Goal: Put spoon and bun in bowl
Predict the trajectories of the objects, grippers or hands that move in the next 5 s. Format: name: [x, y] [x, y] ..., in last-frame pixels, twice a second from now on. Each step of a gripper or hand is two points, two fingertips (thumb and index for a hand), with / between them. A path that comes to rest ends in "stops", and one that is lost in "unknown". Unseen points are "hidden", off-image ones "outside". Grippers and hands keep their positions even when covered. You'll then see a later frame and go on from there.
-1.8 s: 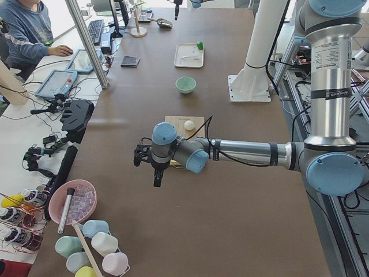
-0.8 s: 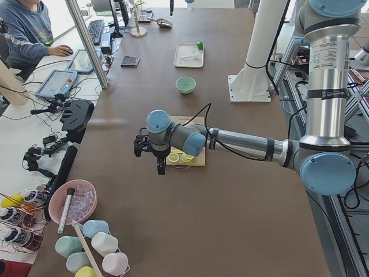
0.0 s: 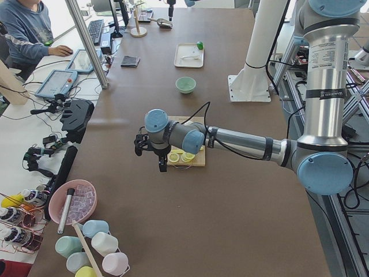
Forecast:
white spoon: [191, 57] [191, 57] [191, 57] [191, 57] [191, 57] [191, 58] [189, 63] [187, 71] [184, 79] hidden hidden
robot's left gripper: [165, 169]/[165, 152] [163, 168]/[163, 150] [163, 168]/[164, 151] [163, 168]/[163, 150] [162, 166]/[163, 149] [162, 159]/[162, 143] [167, 140]/[166, 126] [174, 134]/[173, 122] [179, 128]/[177, 116] [184, 126]/[182, 114] [192, 128]/[190, 117]
robot's right gripper: [170, 22]/[171, 19] [175, 45]/[177, 40] [183, 59]/[185, 53] [186, 60]/[187, 54] [187, 59]/[188, 58] [187, 59]/[187, 58] [185, 64]/[186, 62] [183, 72]/[184, 71] [179, 77]/[180, 76] [177, 78]/[180, 75] [174, 71]/[182, 66]

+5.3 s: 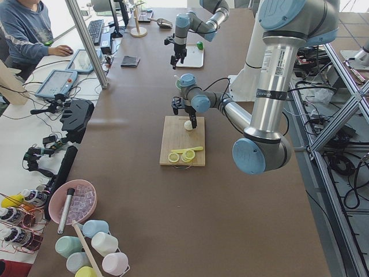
white bun: [189, 125] [188, 113] [188, 100] [188, 88] [189, 87] hidden hidden hidden hidden [189, 87] [189, 87]
hand on the left: [67, 51]/[73, 52] [67, 51]/[73, 52] [67, 51]/[73, 52] [67, 51]/[73, 52] [67, 50]/[73, 52] [55, 45]/[59, 47] [47, 44]/[51, 46] stops
robot's left gripper: [194, 128]/[192, 120] [193, 124]/[193, 121] [191, 105]/[190, 104] [192, 87]/[192, 87] [194, 79]/[193, 76] [193, 93]/[189, 84] [176, 115]/[177, 104] [159, 139]/[164, 126] [163, 162]/[169, 147] [162, 168]/[168, 153] [163, 171]/[167, 155]
robot's right gripper: [174, 69]/[181, 64] [171, 65]/[178, 60] [169, 58]/[176, 54] [171, 54]/[177, 49] [172, 53]/[178, 48] [170, 48]/[175, 43] [168, 37]/[171, 31] [167, 23]/[168, 17] [168, 12]/[168, 7] stops

